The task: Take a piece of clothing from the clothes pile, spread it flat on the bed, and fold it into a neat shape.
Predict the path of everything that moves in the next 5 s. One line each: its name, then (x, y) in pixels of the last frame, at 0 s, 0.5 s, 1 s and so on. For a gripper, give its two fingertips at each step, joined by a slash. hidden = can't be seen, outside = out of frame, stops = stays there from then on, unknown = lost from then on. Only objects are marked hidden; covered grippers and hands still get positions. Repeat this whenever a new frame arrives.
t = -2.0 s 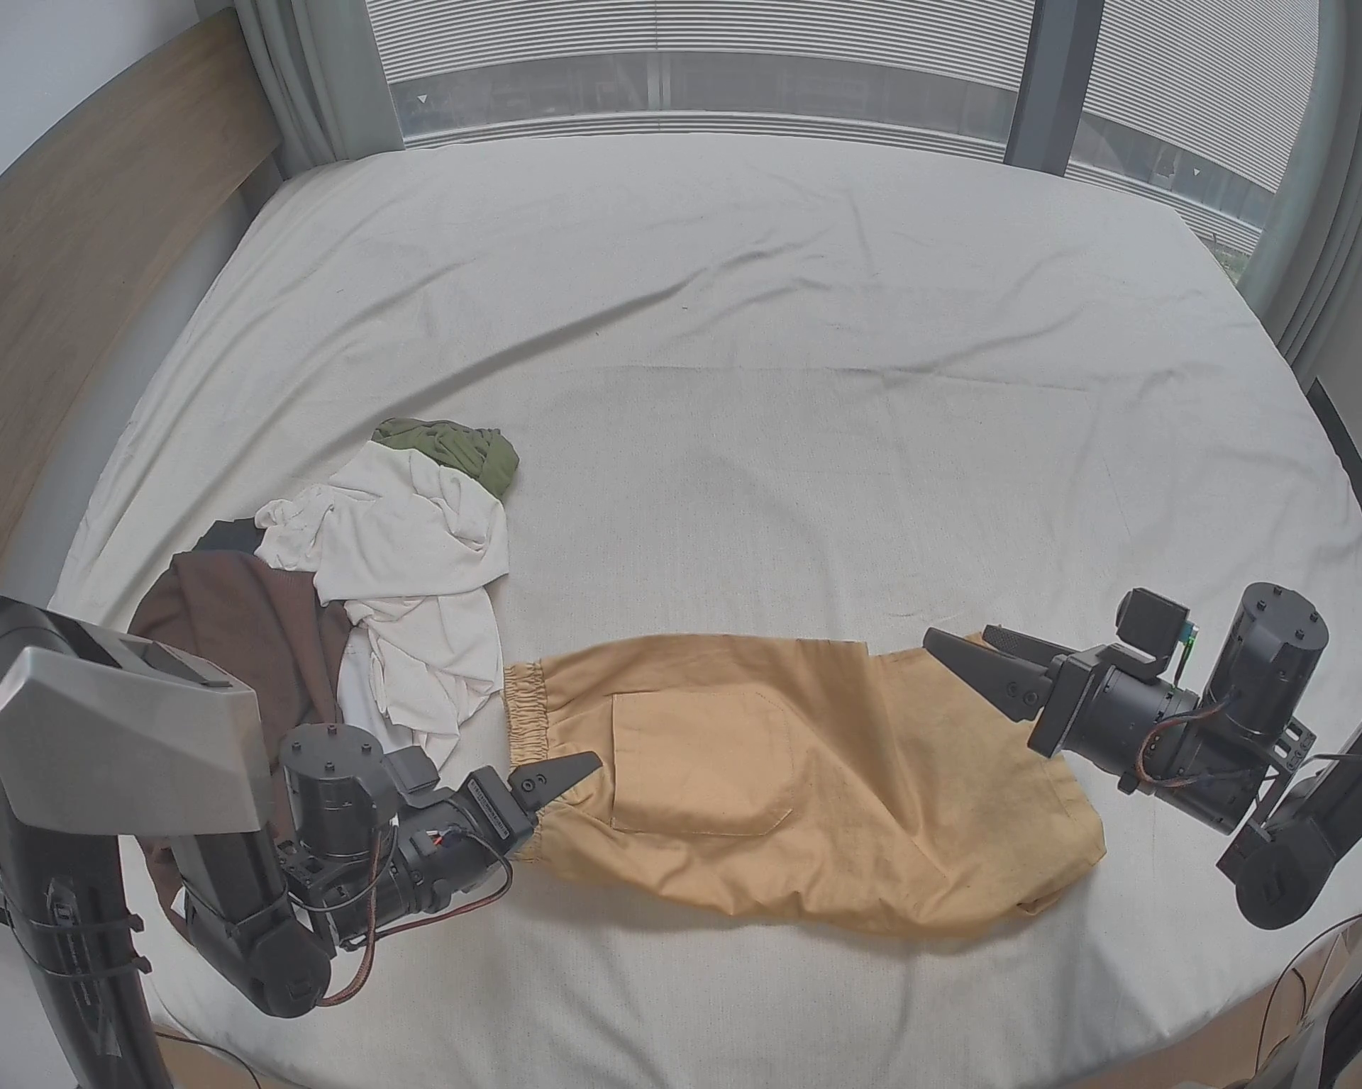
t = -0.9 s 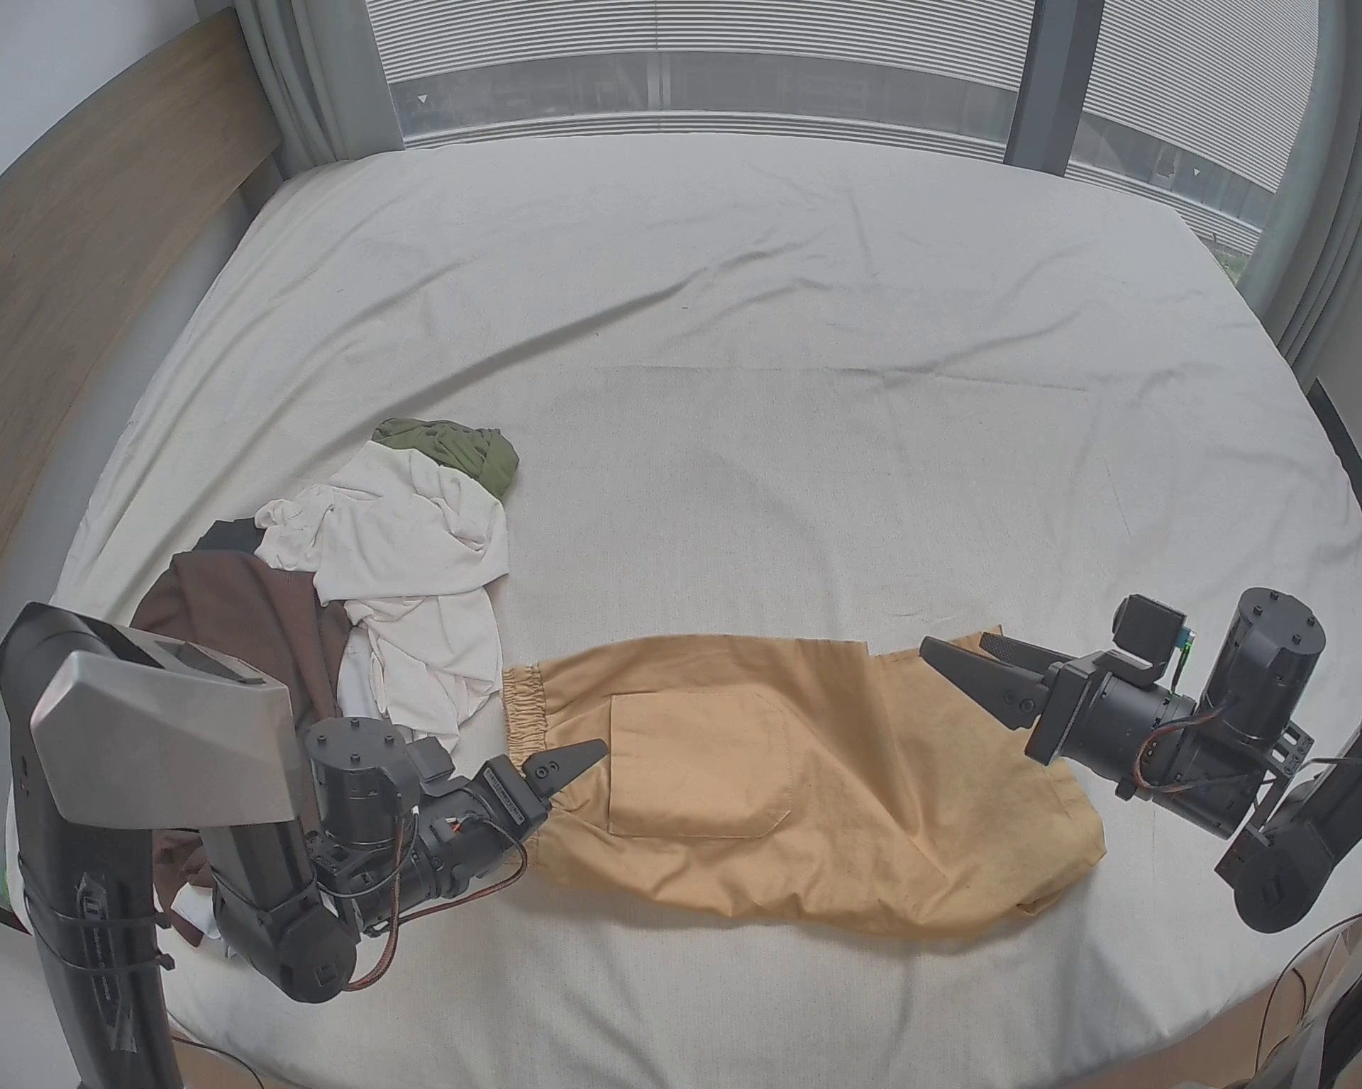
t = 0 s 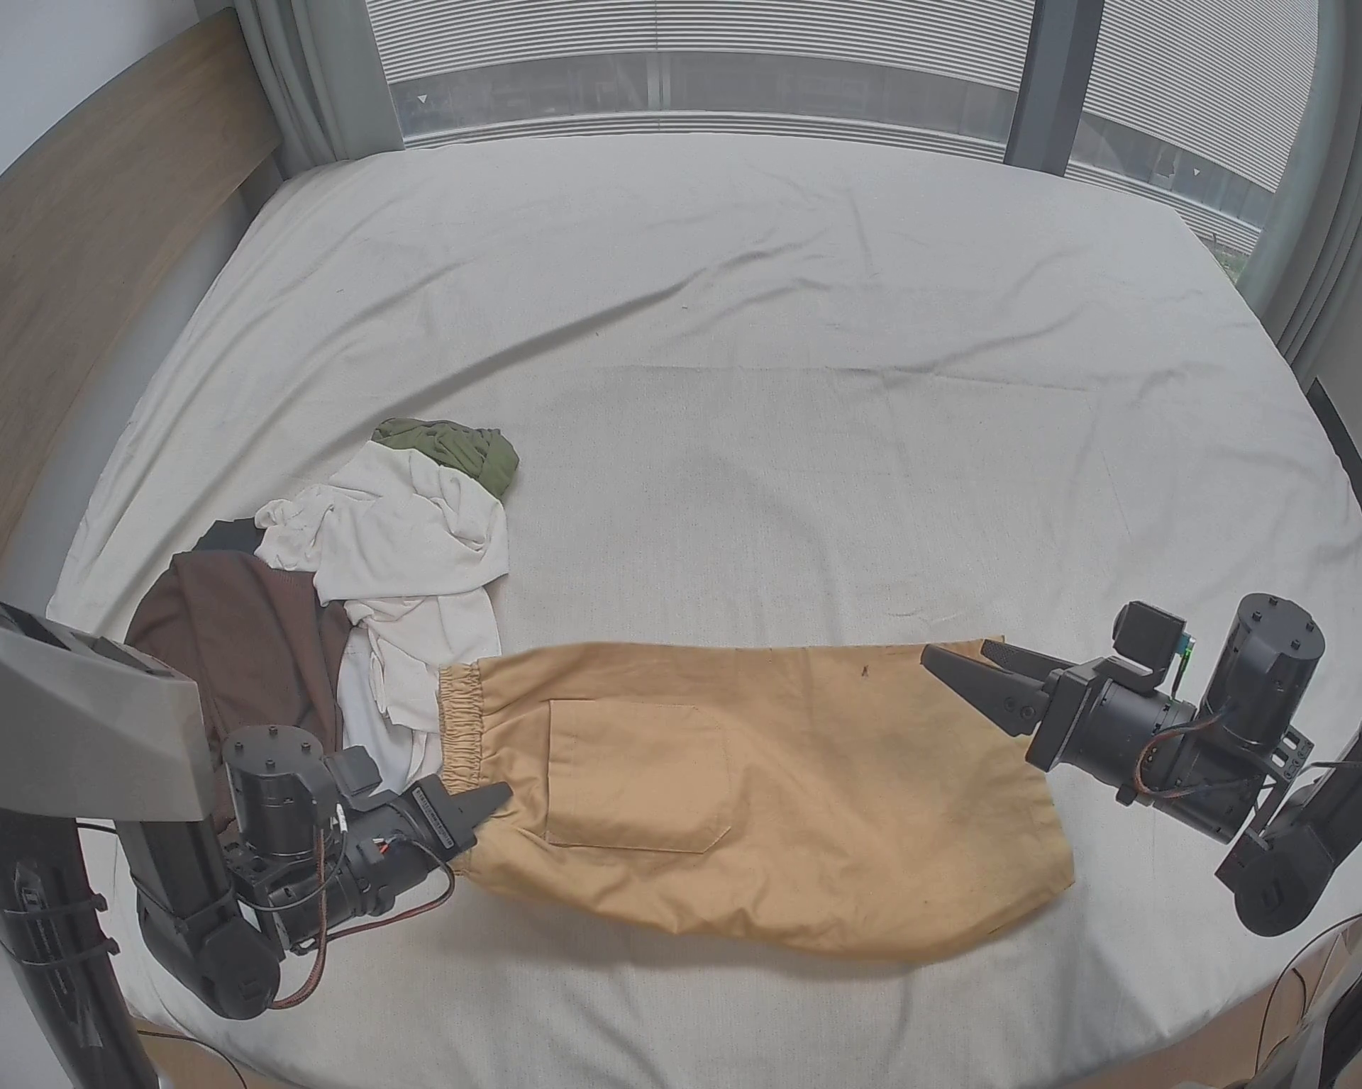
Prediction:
tan shorts: (770, 791) (749, 796) (730, 801) (726, 804) (745, 804) (768, 802) (793, 798) (812, 800) (828, 804) (845, 813) (849, 819)
robot's left gripper: (490, 797)/(501, 789) (455, 802)/(466, 794) (425, 807)/(435, 799) (472, 786)/(484, 780) (538, 765)/(550, 760) (609, 765)/(623, 762) (688, 764)/(704, 761) (746, 763)/(763, 761) (806, 770)/(824, 768) (865, 790)/(883, 788) (878, 795)/(896, 793)
robot's right gripper: (930, 651)/(988, 644) (929, 654)/(988, 646) (926, 656)/(985, 648) (927, 655)/(985, 647) (929, 648)/(988, 641) (936, 630)/(993, 626) (947, 610)/(1002, 608) (970, 579)/(1023, 582) (980, 561)/(1031, 568) (995, 534)/(1046, 545) (1003, 522)/(1053, 535)

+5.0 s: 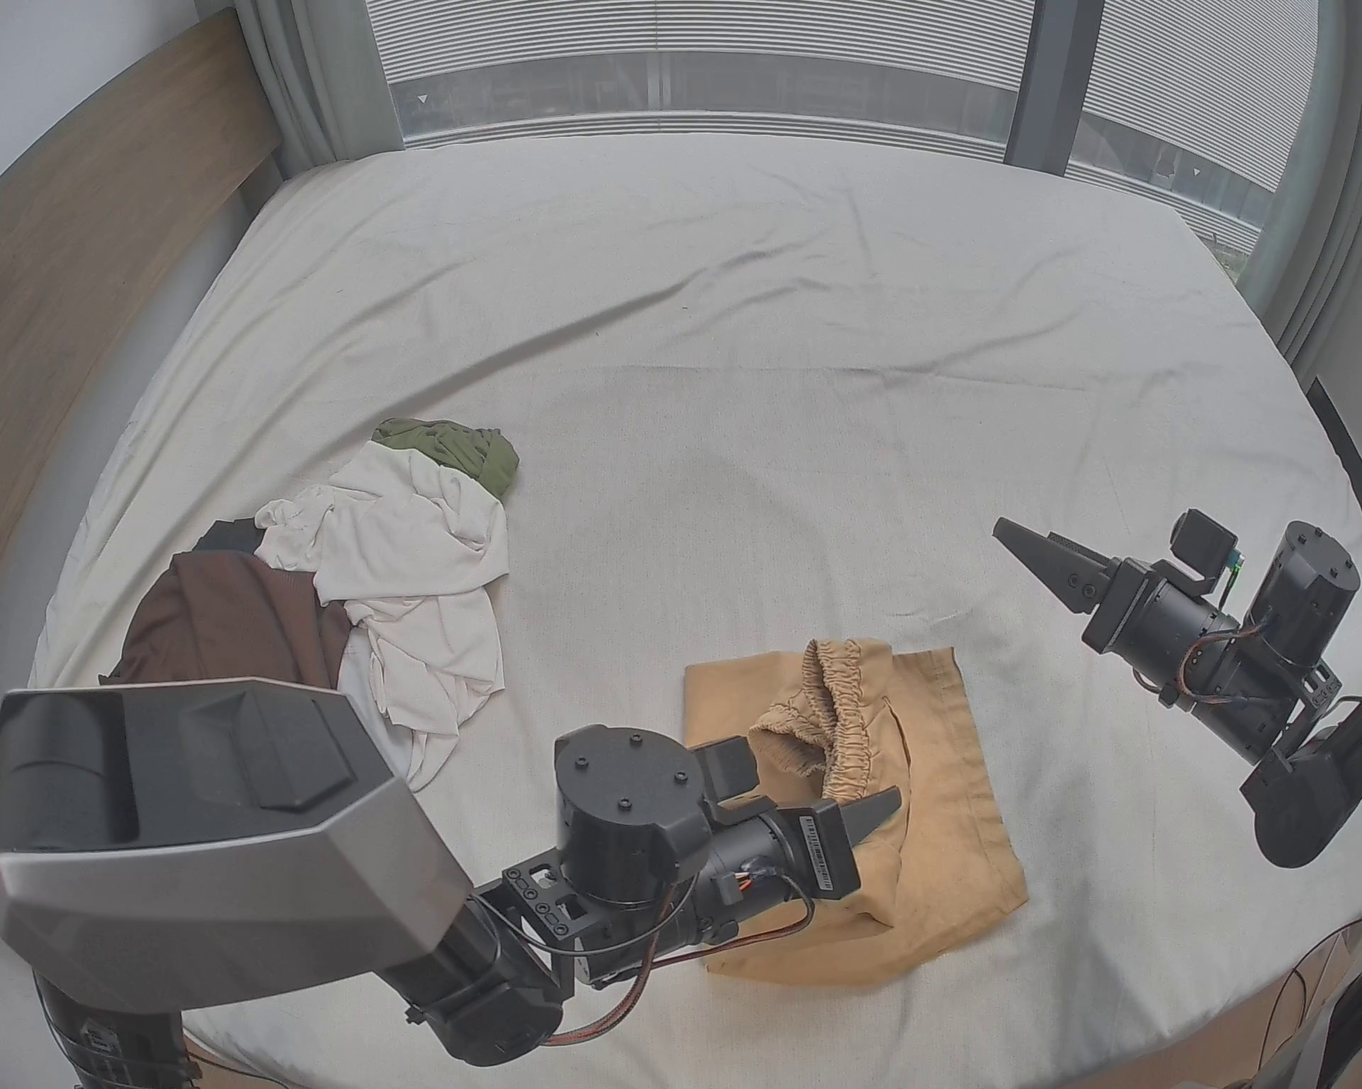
robot's left gripper: (878, 795)/(896, 793) (841, 801)/(944, 793) (775, 785)/(882, 781) (575, 649)/(674, 636) (483, 690)/(575, 715) (459, 753)/(554, 801) (451, 796)/(545, 851) (454, 805)/(548, 861) (462, 813)/(556, 872) stops
robot's right gripper: (1003, 522)/(1053, 535) (1003, 523)/(1053, 536) (1001, 531)/(1051, 544) (992, 551)/(1043, 560) (987, 621)/(1042, 621) (978, 740)/(1042, 729) (997, 841)/(1066, 812) (975, 905)/(1042, 876) (934, 910)/(995, 893) (913, 903)/(972, 893) (933, 886)/(944, 884)

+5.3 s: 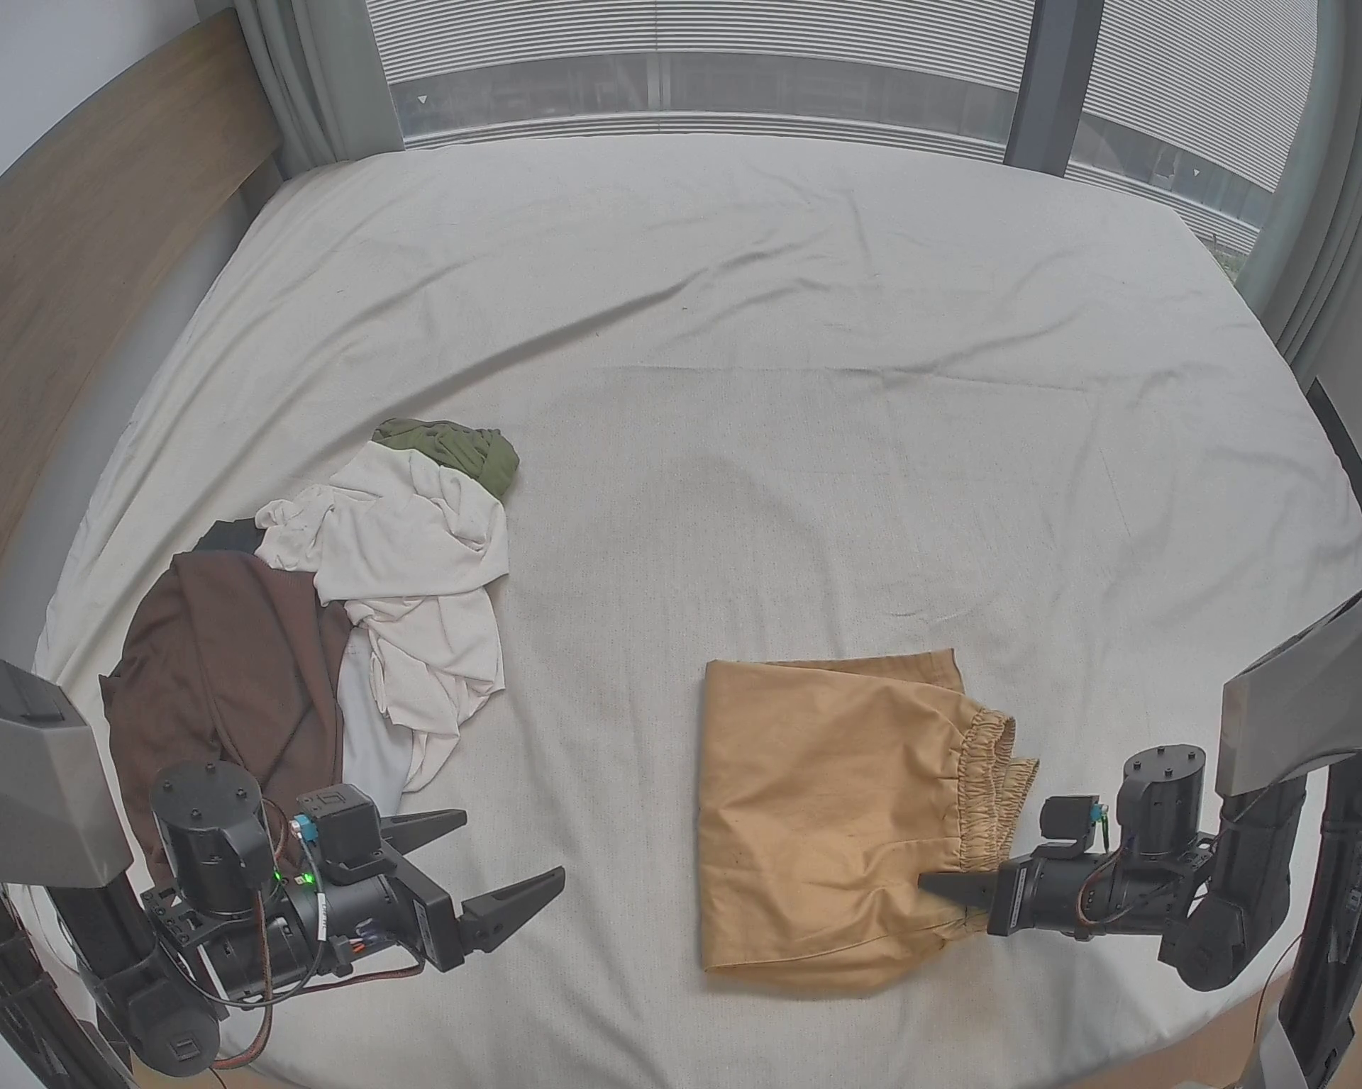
tan shorts: (853, 819) (828, 762) (802, 704) (777, 647) (778, 528) (770, 456) (753, 422) (746, 443) (764, 536) (770, 545) (775, 554)
robot's left gripper: (465, 815)/(559, 874) (464, 813)/(558, 872) (468, 815)/(562, 874) (470, 816)/(565, 876) (473, 817)/(567, 878) (473, 818)/(567, 877) (473, 819)/(567, 879) (478, 823)/(571, 882) (484, 829)/(578, 888) stops
robot's right gripper: (922, 873)/(935, 870) (870, 765)/(881, 761) (844, 675)/(856, 673) (827, 559)/(839, 562) (827, 435)/(839, 443) (817, 371)/(829, 381) (793, 318)/(806, 329) (765, 409)/(778, 417) (826, 551)/(838, 555) (836, 598)/(848, 601) (839, 613)/(890, 626)

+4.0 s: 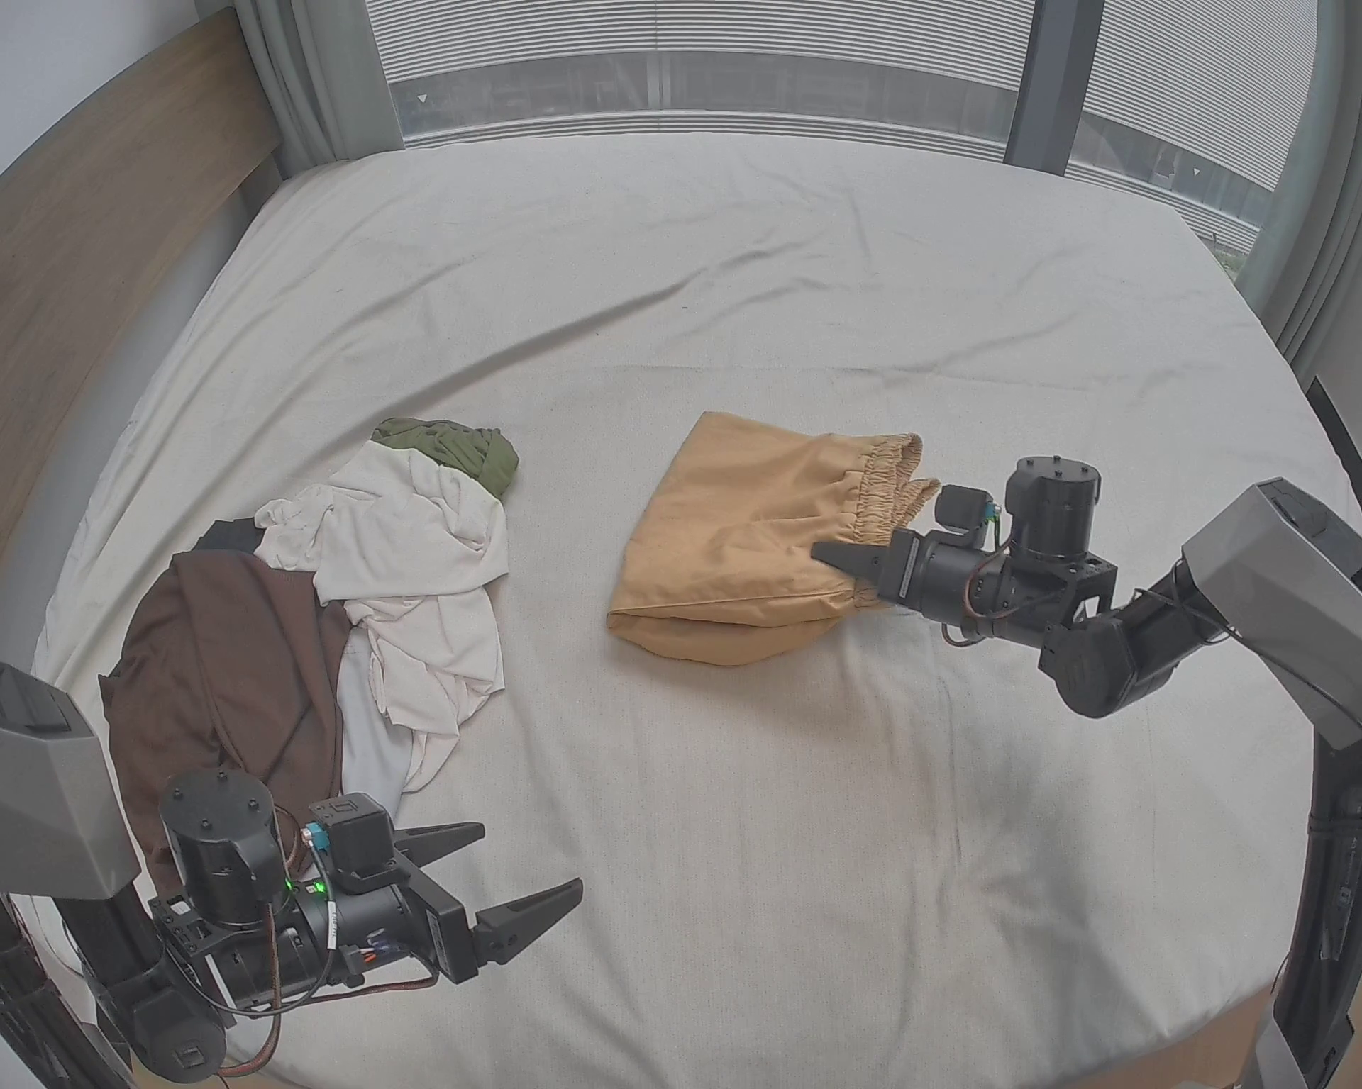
tan shorts: (764, 536) (770, 545) (775, 554) stops
robot's left gripper: (484, 829)/(578, 888) (488, 832)/(582, 891) (486, 829)/(581, 888) (485, 826)/(579, 886) (482, 823)/(576, 882) (476, 810)/(571, 869) (443, 742)/(537, 806) (315, 804)/(387, 892) (155, 883)/(214, 968) (93, 912)/(179, 992) (50, 905)/(139, 951)
robot's right gripper: (826, 551)/(838, 555) (836, 598)/(848, 601) (839, 613)/(890, 626) (945, 511)/(991, 533) (865, 492)/(916, 512) (836, 565)/(894, 577) (930, 478)/(986, 494) (1238, 509)/(1246, 501) (1359, 750)/(1357, 677) (1286, 888)/(1342, 839) (1279, 907)/(1350, 860)

